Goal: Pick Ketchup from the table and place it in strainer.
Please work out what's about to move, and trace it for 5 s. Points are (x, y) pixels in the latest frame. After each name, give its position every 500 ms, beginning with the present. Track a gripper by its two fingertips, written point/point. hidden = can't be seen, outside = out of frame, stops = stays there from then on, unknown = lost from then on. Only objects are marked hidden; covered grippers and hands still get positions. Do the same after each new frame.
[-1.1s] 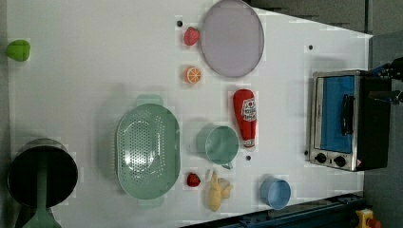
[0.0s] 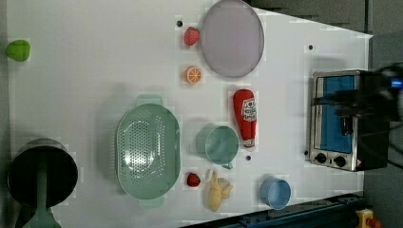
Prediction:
red ketchup bottle: (246, 118) (246, 118) (246, 118) (246, 118) (246, 115) (267, 112) (260, 117) (218, 131) (176, 145) (152, 150) (146, 147)
black robot gripper: (312, 102)/(336, 111) (268, 119)/(284, 119) (252, 114)/(265, 114) (236, 122)/(247, 121) (235, 119)/(244, 118) (256, 115)/(264, 115) (247, 122)/(255, 121) (204, 135)/(210, 136) (161, 148)/(166, 150) (141, 148)/(143, 150) (159, 130)/(158, 131)

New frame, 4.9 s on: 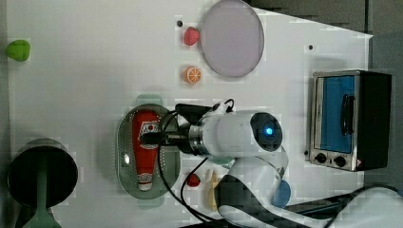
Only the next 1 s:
black robot gripper: (144, 137)/(141, 140) (207, 105)/(212, 103) (310, 81)/(329, 82)

